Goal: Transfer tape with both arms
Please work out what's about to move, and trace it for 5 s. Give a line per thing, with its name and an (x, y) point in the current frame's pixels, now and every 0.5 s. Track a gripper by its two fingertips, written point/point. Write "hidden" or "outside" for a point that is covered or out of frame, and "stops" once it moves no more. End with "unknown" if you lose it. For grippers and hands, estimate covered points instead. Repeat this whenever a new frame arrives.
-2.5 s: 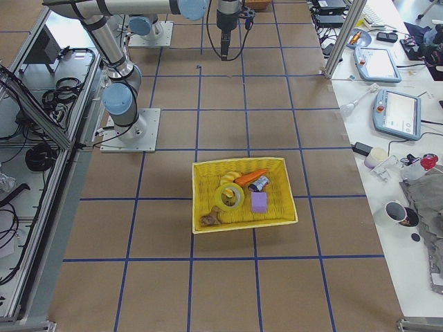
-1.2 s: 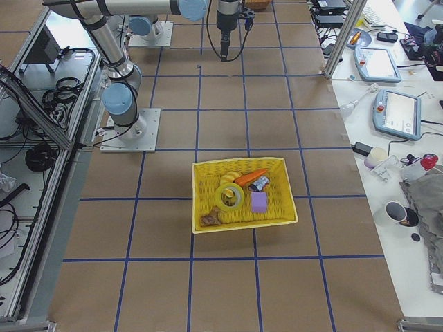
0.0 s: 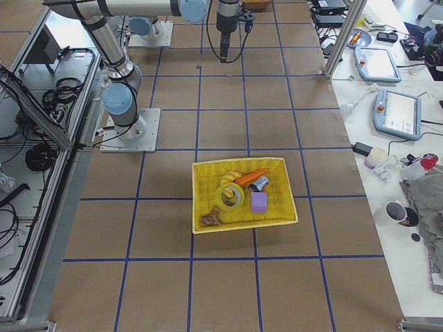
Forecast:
yellow tape roll: (229, 197) (229, 197) (229, 197) (229, 197) (229, 198) (229, 199) (229, 200) (234, 171) (243, 133) (248, 99) (247, 73)
robot's right gripper: (225, 49)/(223, 62) (230, 60)/(231, 74) (231, 104)/(235, 123) (232, 158)/(238, 178) (232, 175)/(236, 195) (228, 182)/(230, 196) (227, 185)/(227, 190) (231, 162)/(232, 167) (245, 119)/(245, 123) (247, 81)/(247, 84) (247, 64)/(247, 67)

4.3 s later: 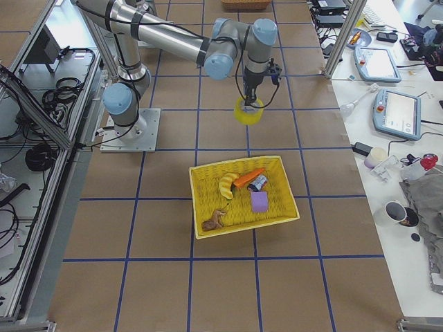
yellow tape roll: (248, 111) (247, 83) (245, 73) (242, 74) (242, 75) (242, 75) (242, 75) (242, 75) (242, 75) (242, 74) (248, 63)
robot's left gripper: outside outside outside outside outside outside outside/(242, 2) (245, 30)/(246, 37) (246, 55)/(247, 62) (245, 67)/(246, 74) (245, 72)/(245, 76)
robot's right gripper: (247, 97)/(247, 100) (248, 69)/(247, 72) (246, 63)/(245, 66) (244, 67)/(243, 70) (245, 63)/(243, 70) (248, 53)/(245, 64) (247, 55)/(245, 67) (238, 54)/(238, 67) (236, 50)/(235, 63) stops

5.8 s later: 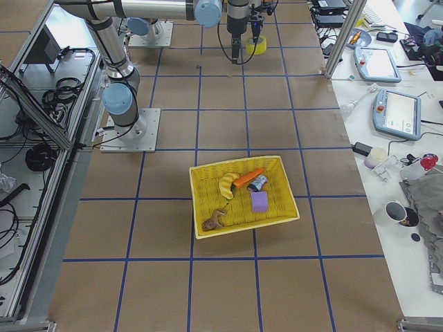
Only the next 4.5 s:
robot's left gripper: (256, 38)/(257, 40) (262, 0)/(262, 2) outside outside outside outside outside outside outside outside

